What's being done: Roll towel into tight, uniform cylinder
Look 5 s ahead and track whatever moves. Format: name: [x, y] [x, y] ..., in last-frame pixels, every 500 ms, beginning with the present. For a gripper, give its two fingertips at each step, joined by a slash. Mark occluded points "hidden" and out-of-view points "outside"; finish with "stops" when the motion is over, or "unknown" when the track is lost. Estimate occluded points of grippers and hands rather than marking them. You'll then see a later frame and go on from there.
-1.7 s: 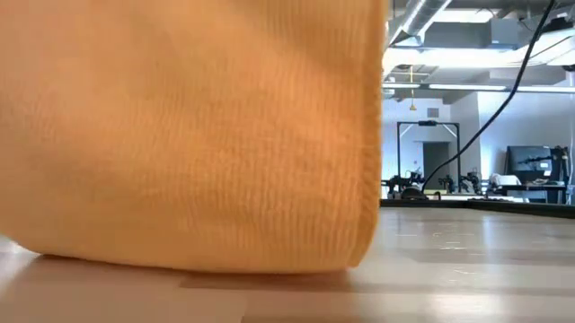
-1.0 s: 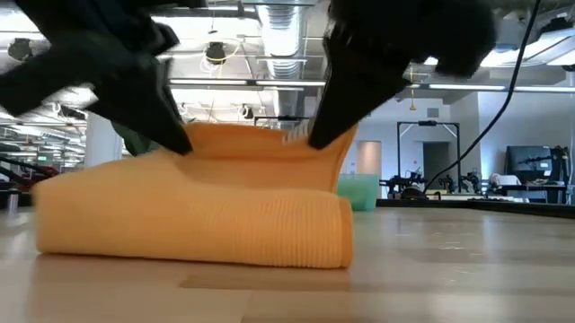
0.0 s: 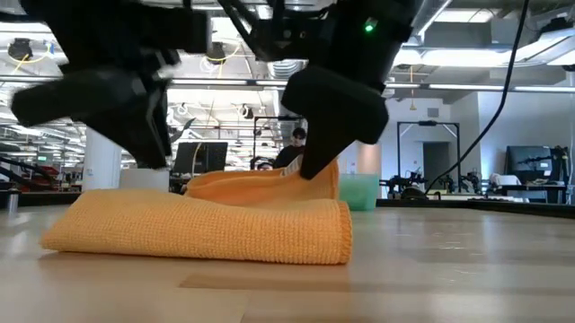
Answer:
orange towel: [207, 221] [204, 225] [203, 227] [203, 227] [203, 227] [201, 227] [201, 226] [192, 229] [192, 233] [229, 236] [228, 237]
left gripper: [158, 167]/[168, 153] [124, 137]/[140, 129] [124, 89]/[137, 85] [173, 89]/[180, 86] [207, 167]/[215, 164] [216, 193]/[222, 190] [206, 161]/[212, 158] [178, 187]/[186, 183] [151, 218]/[161, 214] [143, 192]/[155, 186] [131, 158]/[143, 151]
right gripper: [307, 178]/[302, 173] [308, 166]/[302, 163] [328, 103]/[321, 99] [368, 57]/[361, 52] [360, 123]/[352, 116] [296, 146]/[287, 133] [274, 169]/[283, 179] [278, 205]/[296, 214] [298, 235]/[316, 236] [351, 221]/[344, 212] [329, 181]/[322, 170]

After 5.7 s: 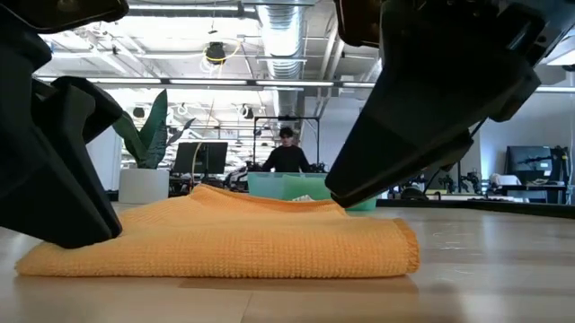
orange towel: [220, 238] [221, 239] [221, 240] [220, 241] [220, 241] [220, 241] [220, 241] [220, 241] [229, 238] [242, 234] [251, 244]
left gripper: [76, 246]/[113, 235] [76, 248]/[114, 238] [78, 234]/[113, 226] [76, 192]/[105, 186] [53, 135]/[75, 128] [29, 79]/[45, 70] [66, 174]/[78, 166] [13, 270]/[96, 192] [81, 266]/[128, 207] [104, 261]/[125, 222] [64, 265]/[65, 243]
right gripper: [331, 187]/[341, 204] [356, 220]/[355, 222] [385, 222]/[376, 216] [411, 186]/[403, 180] outside outside [357, 18]/[347, 9] [391, 161]/[344, 144] [386, 266]/[354, 226] [382, 272]/[365, 239] [435, 256]/[428, 234]

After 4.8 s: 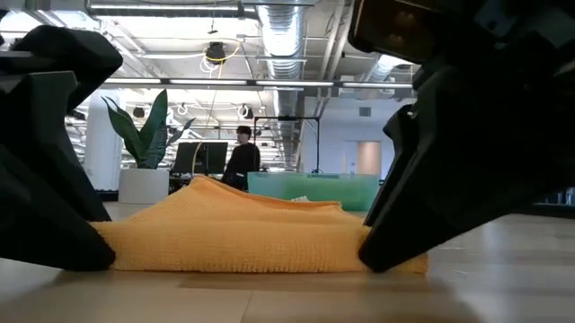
orange towel: [244, 233] [261, 260] [279, 229] [265, 220] [191, 229] [156, 231] [147, 227] [139, 224] [140, 228] [150, 237] [159, 235]
left gripper: [107, 259]/[109, 237] [0, 274]/[0, 251] [0, 229]/[0, 211] [0, 238]/[0, 220] [0, 247]/[0, 229] [0, 249]/[0, 228] [0, 245]/[0, 218] [0, 242]/[0, 211] outside [61, 238]/[102, 212] [41, 254]/[84, 224]
right gripper: [371, 264]/[367, 240] [532, 244]/[521, 224] [490, 169]/[458, 144] [472, 128]/[454, 117] [371, 169]/[374, 163] [326, 199]/[337, 194] [319, 222]/[331, 217] [312, 241]/[325, 234] [309, 241]/[322, 235] [311, 223]/[326, 219] [332, 136]/[362, 141]

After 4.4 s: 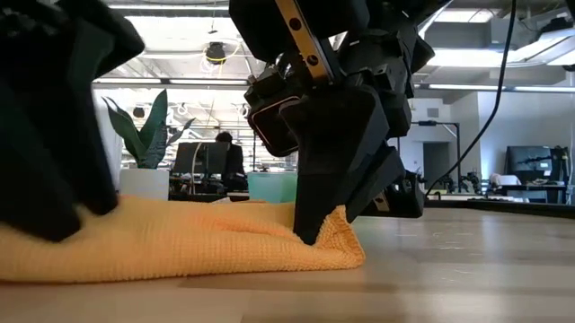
orange towel: [148, 238] [157, 235] [165, 233] [169, 231] [169, 231] [168, 232] [166, 234] [164, 236] [165, 239] stops
left gripper: [65, 235]/[106, 209] [45, 251]/[87, 221] [26, 267]/[69, 234] [18, 274]/[61, 239] [18, 274]/[61, 239] [18, 274]/[61, 239] [17, 274]/[60, 239] [17, 274]/[59, 239] [7, 230]/[33, 201] [0, 160]/[24, 143] [0, 148]/[53, 126]
right gripper: [306, 240]/[319, 234] [328, 153]/[355, 157] [349, 66]/[390, 79] [337, 23]/[403, 40] [287, 105]/[325, 118] [273, 176]/[284, 184] [288, 198]/[301, 203] [304, 221]/[318, 221] [324, 232]/[339, 232] [336, 237]/[352, 238] [336, 237]/[352, 238]

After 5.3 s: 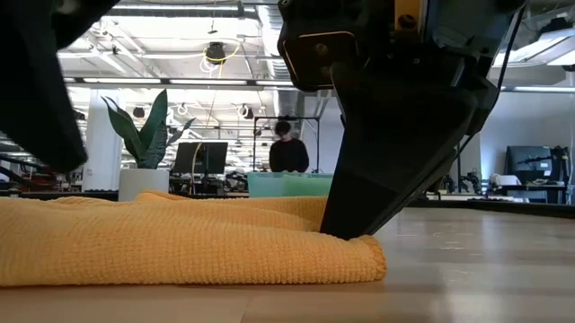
orange towel: [166, 241] [173, 243] [179, 244] [184, 239] [144, 247] [155, 245] [157, 246] [150, 233] [164, 235] [163, 240] [158, 247]
left gripper: [0, 215]/[72, 166] [12, 238]/[64, 193] [24, 261]/[55, 221] [32, 269]/[54, 231] [0, 287]/[0, 242] [0, 278]/[0, 238] [0, 263]/[2, 228] [0, 233]/[5, 206] [0, 166]/[1, 143] outside outside
right gripper: [336, 237]/[352, 238] [333, 242]/[350, 242] [330, 247]/[348, 247] [402, 200]/[389, 189] outside [332, 187]/[274, 170] [289, 279]/[273, 221] [257, 259]/[264, 242] [205, 274]/[227, 261] [207, 280]/[231, 268] [222, 284]/[244, 273]

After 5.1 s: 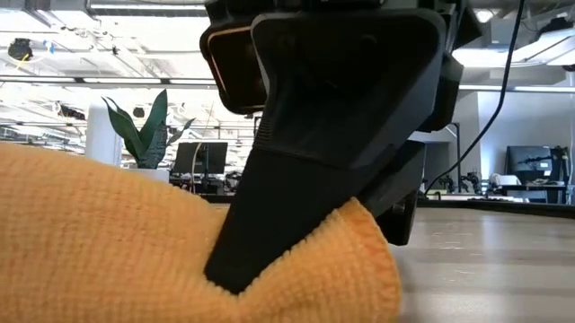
orange towel: [157, 249] [159, 251] [161, 253] [164, 256] [177, 249] [184, 234] [184, 234] [184, 234] [180, 251] [200, 250] [216, 239]
left gripper: outside outside [0, 229]/[38, 192] [0, 254]/[17, 209] [0, 265]/[6, 220] [0, 265]/[0, 221] [0, 265]/[0, 221] [0, 265]/[0, 221] [0, 268]/[6, 222] [18, 264]/[49, 221] [10, 114]/[61, 109]
right gripper: [225, 284]/[247, 274] [227, 280]/[249, 270] [230, 275]/[251, 266] [222, 260]/[257, 261] [240, 197]/[305, 231] [363, 174]/[364, 184] [299, 171]/[296, 168] [235, 168]/[228, 153] [282, 219]/[291, 215] [313, 233]/[327, 230] [335, 235]/[348, 232]

